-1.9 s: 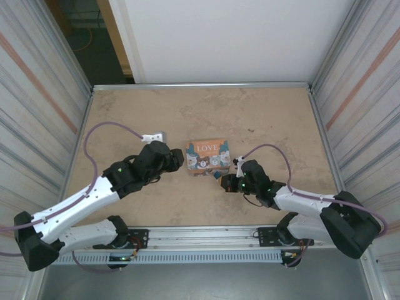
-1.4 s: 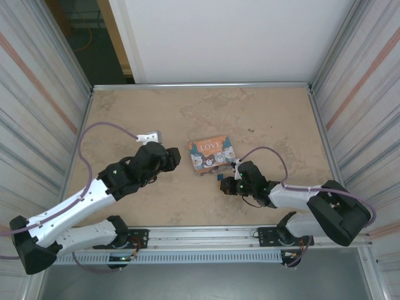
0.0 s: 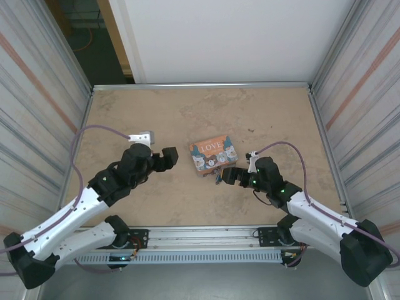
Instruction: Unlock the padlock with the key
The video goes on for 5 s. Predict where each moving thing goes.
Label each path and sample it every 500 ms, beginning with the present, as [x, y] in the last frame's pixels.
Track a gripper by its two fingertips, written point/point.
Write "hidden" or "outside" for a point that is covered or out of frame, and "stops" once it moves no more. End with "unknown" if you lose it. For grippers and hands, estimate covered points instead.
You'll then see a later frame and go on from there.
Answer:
robot's left gripper: [155, 152]/[174, 150] [165, 151]/[178, 147] [180, 153]/[191, 149] [187, 157]/[197, 154] [190, 160]/[199, 157] [190, 160]/[199, 157] [190, 160]/[199, 157] [189, 159]/[198, 157] [188, 159]/[198, 157] [188, 159]/[197, 157] [186, 162]/[196, 161]
robot's right gripper: [222, 172]/[238, 173] [219, 168]/[233, 168] [216, 171]/[227, 171] [214, 172]/[224, 171] [213, 172]/[220, 171] [213, 171]/[218, 171] [215, 172]/[218, 172] [216, 173]/[216, 173] [216, 172]/[218, 171] [217, 172]/[217, 172] [221, 172]/[221, 172]

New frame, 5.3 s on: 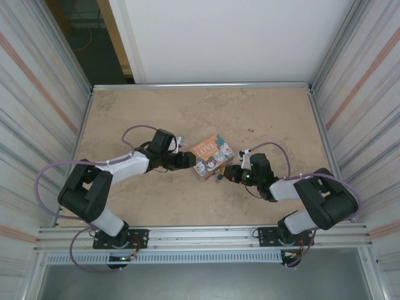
small blue padlock: [220, 176] [222, 171] [228, 169] [233, 174] [235, 188] [233, 193] [227, 199] stops
small silver key: [218, 181] [219, 176] [225, 174] [231, 180] [234, 193] [232, 198] [226, 204] stops
robot's left gripper: [186, 165]/[196, 163] [186, 165]/[196, 164] [185, 164]/[195, 162] [179, 158]/[189, 156] [165, 149]/[176, 148] [150, 155]/[164, 155] [149, 156]/[164, 156] [148, 155]/[163, 155] [142, 152]/[160, 152] [124, 153]/[147, 152] [113, 149]/[138, 146]
robot's right gripper: [222, 170]/[222, 170] [225, 165]/[225, 165] [231, 161]/[231, 161] [237, 166]/[237, 166] [236, 182]/[236, 182] [233, 186]/[233, 186] [226, 192]/[227, 192] [224, 192]/[228, 192] [228, 182]/[236, 181] [244, 165]/[259, 166] [260, 151]/[283, 153]

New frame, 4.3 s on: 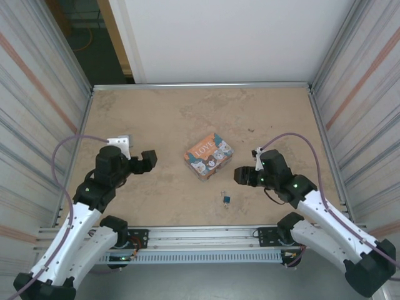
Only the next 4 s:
robot's left gripper: [132, 153]/[153, 152] [116, 153]/[140, 151] [109, 148]/[133, 143] [108, 153]/[132, 150] [109, 153]/[132, 151] [112, 152]/[135, 151] [115, 150]/[138, 149] [122, 143]/[144, 144] [124, 143]/[145, 145]
robot's right gripper: [236, 173]/[248, 172] [253, 156]/[274, 157] [274, 145]/[297, 150] [272, 150]/[294, 154] [269, 144]/[289, 146] [265, 140]/[285, 141] stops

